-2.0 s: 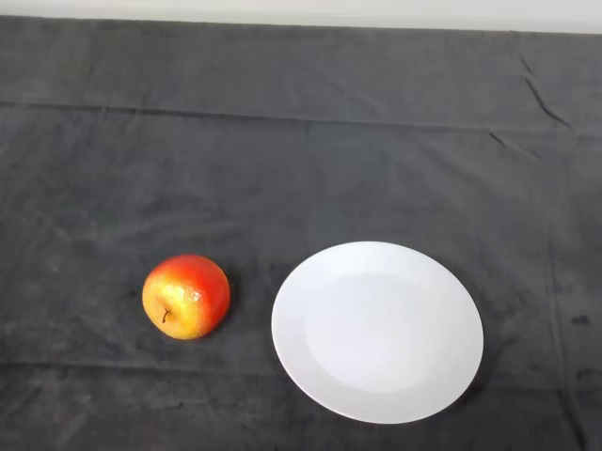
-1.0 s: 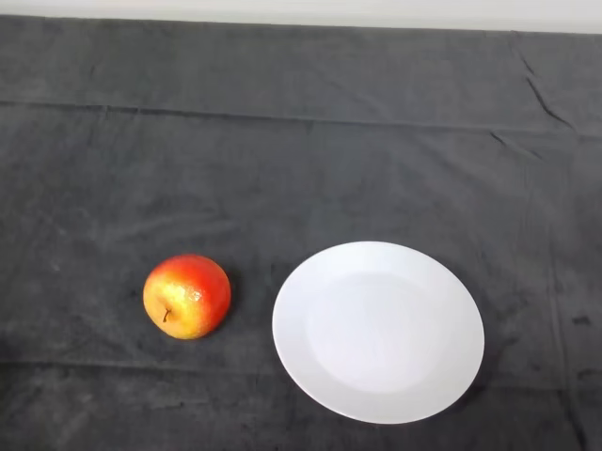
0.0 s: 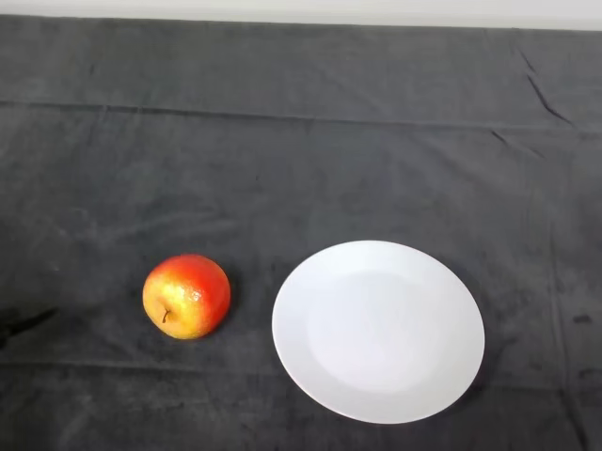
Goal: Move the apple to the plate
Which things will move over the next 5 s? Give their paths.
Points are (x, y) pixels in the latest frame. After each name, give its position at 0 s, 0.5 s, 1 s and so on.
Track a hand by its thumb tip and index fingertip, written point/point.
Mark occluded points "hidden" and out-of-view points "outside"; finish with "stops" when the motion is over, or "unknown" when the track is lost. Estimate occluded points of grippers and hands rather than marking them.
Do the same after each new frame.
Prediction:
red and yellow apple: (186, 297) (186, 297) (186, 297) (186, 297) (186, 297) (190, 295) (189, 250) (238, 235) (321, 233) (365, 261) (397, 291)
black robot hand: (56, 311)/(0, 211) (132, 356)/(0, 218) (177, 362)/(47, 202) (227, 362)/(114, 196) (244, 353)/(141, 182) (241, 326)/(216, 241) (239, 283)/(214, 194) (285, 275)/(268, 178) (364, 273)/(358, 179) (404, 305)/(410, 213) (432, 342)/(447, 251)

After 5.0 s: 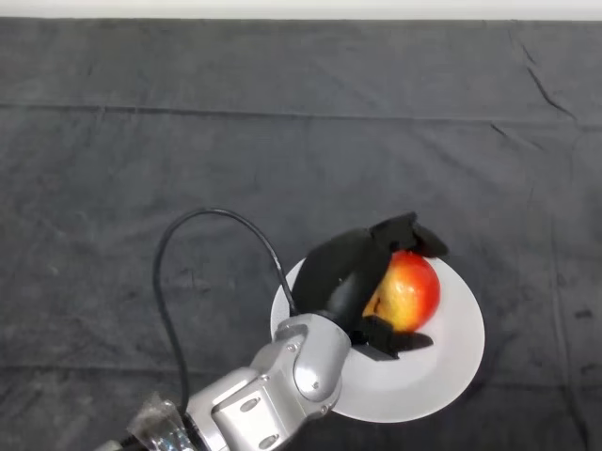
red and yellow apple: (397, 291) (415, 304) (416, 310) (407, 296) (364, 319) (328, 327) (378, 326) (388, 335) (356, 315) (392, 323) (382, 320)
black robot hand: (432, 342)/(447, 251) (437, 369)/(457, 234) (412, 373)/(413, 182) (374, 302)/(340, 97) (305, 272)/(222, 69) (202, 260)/(55, 64) (96, 236)/(0, 80) (8, 224)/(0, 103) outside outside outside

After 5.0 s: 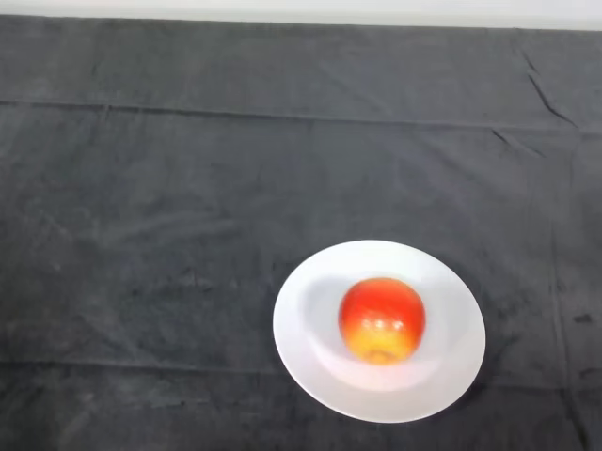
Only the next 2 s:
red and yellow apple: (382, 320) (370, 320) (391, 325) (367, 319) (390, 324)

